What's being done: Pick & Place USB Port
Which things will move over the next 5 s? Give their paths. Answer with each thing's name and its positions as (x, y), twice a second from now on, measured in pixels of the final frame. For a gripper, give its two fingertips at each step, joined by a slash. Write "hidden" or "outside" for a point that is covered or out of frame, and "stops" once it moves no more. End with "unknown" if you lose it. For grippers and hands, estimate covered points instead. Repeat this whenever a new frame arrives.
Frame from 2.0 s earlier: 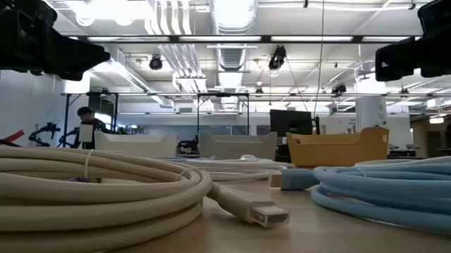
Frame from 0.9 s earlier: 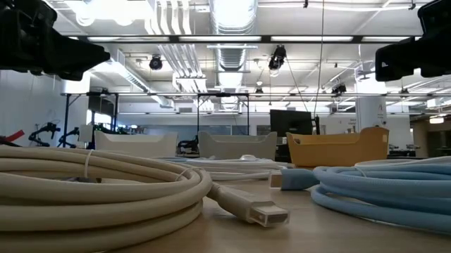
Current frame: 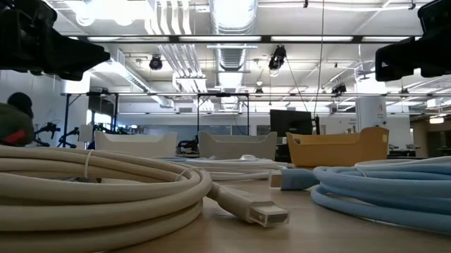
robot's left gripper: (109, 63)/(103, 59) (109, 64)/(103, 59) (109, 64)/(103, 59) (109, 64)/(103, 59) (109, 64)/(103, 59) (109, 63)/(103, 59) (109, 64)/(103, 59) (109, 61)/(104, 56) (109, 63)/(103, 54) (112, 42)/(109, 33) (129, 38)/(130, 30)
robot's right gripper: (386, 54)/(380, 55) (386, 54)/(380, 55) (386, 54)/(380, 55) (386, 54)/(380, 55) (386, 54)/(380, 55) (386, 54)/(380, 55) (386, 54)/(380, 55) (384, 20)/(378, 23) (361, 14)/(360, 15) (357, 18)/(356, 21) (329, 28)/(330, 34)

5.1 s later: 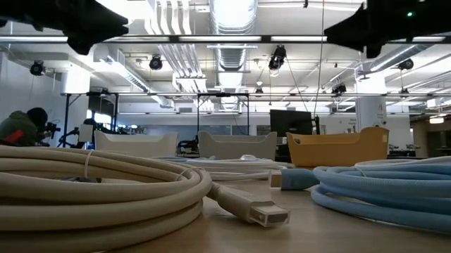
coiled blue cable: (155, 165) (155, 165) (155, 165) (155, 165) (151, 154) (141, 113) (140, 111) (141, 129) (140, 138) hidden hidden
robot's left gripper: (133, 43)/(134, 36) (159, 79)/(160, 75) (176, 128)/(176, 127) (167, 169)/(168, 170) (172, 152)/(173, 152) (161, 96)/(162, 97) (147, 130)/(147, 131) (144, 147)/(144, 151) (150, 131)/(151, 139) (167, 102)/(169, 104) (126, 110)/(118, 106)
robot's right gripper: (321, 37)/(324, 43) (296, 61)/(297, 65) (294, 85)/(294, 88) (285, 100)/(285, 103) (281, 97)/(282, 100) (281, 97)/(282, 100) (280, 94)/(280, 97) (278, 92)/(279, 95) (278, 93)/(279, 95) (279, 93)/(279, 96) (280, 95)/(281, 98)

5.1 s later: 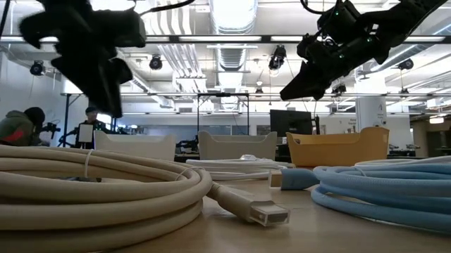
coiled blue cable: (62, 181) hidden hidden (151, 84) (147, 103) (142, 123) (138, 136) stops
coiled beige cable: (99, 199) (115, 200) (130, 201) (144, 207) (149, 209) stops
robot's left gripper: (116, 114)/(106, 109) (63, 166)/(45, 169) (67, 158)/(66, 159) (140, 78)/(141, 79) (131, 87)/(132, 87) (120, 115)/(122, 116) (120, 115)/(124, 119) (126, 99)/(129, 104) (135, 111)/(139, 114) (156, 110)/(159, 111) (182, 96)/(184, 96)

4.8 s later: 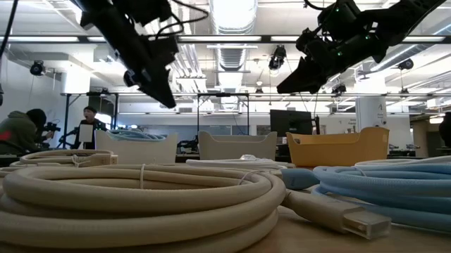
robot's left gripper: (171, 104)/(173, 104) (187, 91)/(189, 89) (180, 101)/(181, 99) (182, 97)/(184, 95) (185, 93)/(187, 90) (186, 93)/(188, 91) (192, 84)/(194, 82) (201, 88)/(204, 82) (209, 74)/(212, 68) (206, 79)/(208, 74) (206, 79)/(208, 74)
robot's right gripper: (277, 90)/(277, 92) (277, 90)/(277, 93) (277, 90)/(278, 93) (277, 90)/(277, 93) (277, 90)/(278, 93) (280, 96)/(281, 99) (278, 86)/(277, 89) (280, 78)/(277, 82) (277, 75)/(271, 83) (352, 133)/(335, 142) (381, 169)/(356, 176)

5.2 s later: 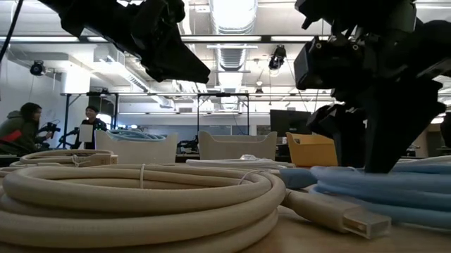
coiled blue cable: (385, 193) (366, 152) (260, 114) (249, 109) (239, 94) (228, 92) (210, 92) (164, 96) (147, 100) (140, 111) (136, 120)
robot's left gripper: (206, 80)/(208, 74) (206, 79)/(209, 72) (211, 71)/(215, 60) (211, 73)/(216, 62) (205, 79)/(212, 71) (206, 78)/(211, 73) (204, 81)/(205, 80) (165, 73)/(166, 73) (134, 99)/(135, 99) (134, 99)/(135, 99) (127, 117)/(131, 118)
robot's right gripper: (369, 181)/(348, 183) (326, 150)/(324, 150) (250, 89)/(249, 87) (250, 82)/(250, 80) (242, 71)/(243, 69) (232, 59)/(233, 58) (231, 66)/(234, 63) (247, 82)/(250, 76) stops

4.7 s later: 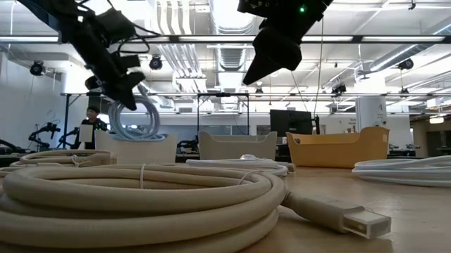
coiled blue cable: (135, 119) (137, 120) (137, 129) (137, 133) stops
coiled white cable: (237, 169) (237, 169) (237, 169) (237, 169) (237, 169) (237, 169) (237, 169) (238, 167) (238, 162) (231, 152) (235, 104)
robot's left gripper: (130, 108)/(131, 108) (123, 120)/(127, 123) (123, 105)/(129, 110) (159, 94)/(165, 93) (175, 92)/(179, 88) stops
robot's right gripper: (247, 82)/(249, 76) (247, 82)/(249, 77) (248, 83)/(250, 78) (250, 94)/(251, 91) (253, 123)/(257, 123) (258, 144)/(263, 146) (260, 152)/(266, 154) (261, 156)/(267, 157) (254, 172)/(260, 173) (245, 157)/(247, 157) (242, 82)/(243, 80)

